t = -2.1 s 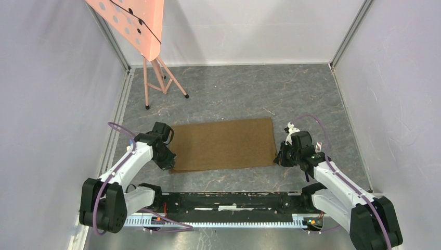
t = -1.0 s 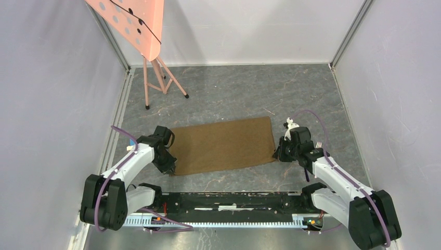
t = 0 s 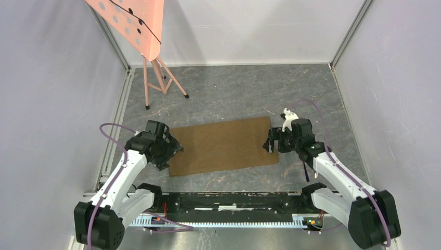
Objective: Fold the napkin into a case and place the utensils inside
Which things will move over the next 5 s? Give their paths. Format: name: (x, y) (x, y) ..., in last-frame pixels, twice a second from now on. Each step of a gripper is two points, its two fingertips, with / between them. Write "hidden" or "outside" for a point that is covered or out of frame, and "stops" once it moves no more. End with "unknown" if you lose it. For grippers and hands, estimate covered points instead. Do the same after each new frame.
brown cloth napkin: (222, 146) (222, 145) (223, 145) (223, 145) (223, 145) (223, 145) (223, 145) (224, 144) (227, 142) (232, 140) (230, 140)
robot's left gripper: (169, 164)/(182, 151) (180, 135)/(190, 122) (172, 133)/(181, 119) (176, 123)/(184, 110) (174, 128)/(183, 114) (184, 120)/(194, 108) (198, 125)/(209, 114) (189, 123)/(199, 111) (182, 124)/(193, 112) (184, 121)/(195, 108) (178, 132)/(190, 120)
robot's right gripper: (263, 146)/(278, 144) (247, 127)/(258, 127) (251, 116)/(261, 118) (239, 116)/(249, 116) (247, 115)/(257, 116) (242, 116)/(253, 115) (227, 124)/(236, 125) (245, 114)/(253, 116) (263, 108)/(272, 112) (251, 124)/(262, 123) (263, 138)/(278, 137)

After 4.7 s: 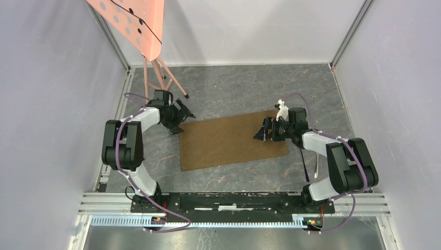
brown cloth napkin: (232, 140) (229, 140) (229, 140) (229, 140) (229, 140) (229, 140) (230, 140) (234, 139) (234, 140) (226, 143) (216, 145)
robot's left gripper: (183, 130)/(194, 118) (176, 130)/(190, 119) (195, 152)/(209, 146) (189, 155)/(204, 149) (190, 153)/(205, 147) (191, 154)/(205, 148) (190, 154)/(205, 149) (190, 154)/(205, 148) (190, 153)/(204, 148) (187, 153)/(201, 147) (171, 152)/(186, 143)
robot's right gripper: (255, 136)/(266, 136) (266, 140)/(281, 138) (271, 144)/(284, 143) (271, 133)/(284, 131) (272, 128)/(279, 126) (271, 132)/(279, 131) (276, 131)/(276, 131) (279, 126)/(279, 126) (274, 122)/(274, 122) (235, 135)/(235, 135) (209, 143)/(209, 143)

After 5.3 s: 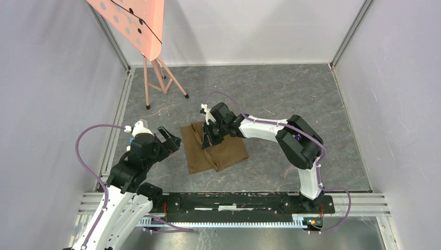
robot's left gripper: (164, 149)/(179, 139) (163, 149)/(178, 139) (163, 149)/(178, 139) (163, 149)/(178, 139) (163, 149)/(178, 139) (163, 149)/(178, 139) (166, 149)/(181, 140) (187, 147)/(194, 144) (192, 156)/(197, 153) (188, 145)/(199, 138) (183, 140)/(194, 131)
robot's right gripper: (203, 148)/(203, 148) (195, 147)/(195, 147) (193, 147)/(193, 147) (192, 148)/(192, 148) (191, 146)/(191, 146) (188, 146)/(190, 146) (192, 145)/(196, 143) (222, 157)/(224, 156) (230, 162)/(235, 159) (222, 142)/(229, 138) (219, 133)/(226, 132)

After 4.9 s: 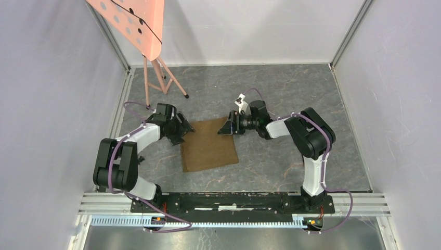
brown cloth napkin: (208, 144) (207, 144) (207, 144) (207, 144) (207, 144) (220, 140) (231, 137) (230, 137) (235, 140) stops
robot's left gripper: (184, 140)/(194, 131) (185, 126)/(196, 115) (179, 129)/(190, 118) (172, 122)/(186, 112) (180, 140)/(192, 131) (192, 142)/(205, 135) (212, 134)/(218, 131) (210, 141)/(214, 139) (214, 157)/(220, 156) (215, 152)/(217, 151) (211, 160)/(212, 160)
robot's right gripper: (219, 133)/(225, 133) (213, 115)/(220, 115) (216, 119)/(223, 119) (214, 128)/(221, 124) (224, 154)/(224, 154) (251, 120)/(251, 120) (246, 135)/(247, 134) (248, 137)/(249, 136) (249, 133)/(253, 132) (211, 134)/(218, 133) (203, 139)/(208, 141)

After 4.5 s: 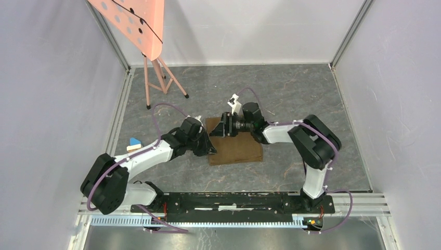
robot's left gripper: (215, 152)/(216, 152) (211, 160)/(212, 160) (210, 160)/(210, 160) (209, 158)/(211, 158) (206, 151)/(213, 148) (205, 157)/(212, 155) stops
robot's right gripper: (210, 134)/(217, 134) (202, 139)/(208, 141) (195, 125)/(201, 126) (203, 112)/(211, 112) (254, 144)/(259, 144) (255, 153)/(259, 153) (254, 155)/(259, 155) (254, 154)/(259, 155) (253, 153)/(256, 153) (252, 154)/(257, 156) (252, 150)/(256, 152)

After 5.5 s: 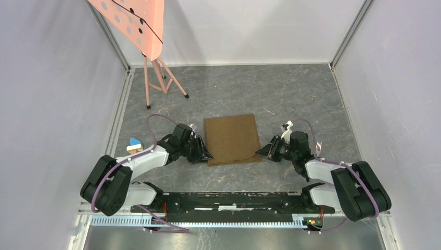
robot's left gripper: (207, 160)/(213, 158) (206, 161)/(211, 158) (206, 164)/(208, 163) (206, 164)/(208, 163) (207, 164)/(209, 163) (207, 164)/(208, 163) (206, 164)/(207, 163) (204, 160)/(209, 158) (213, 148)/(217, 146) (214, 154)/(215, 153) (212, 155)/(214, 154)
robot's right gripper: (255, 152)/(257, 153) (254, 147)/(254, 147) (232, 139)/(232, 139) (214, 124)/(214, 124) (211, 121)/(211, 121) (210, 121)/(210, 121) (209, 122)/(209, 122) (207, 120)/(209, 120) (224, 106)/(230, 105) (231, 121)/(236, 121) (235, 111)/(239, 112)

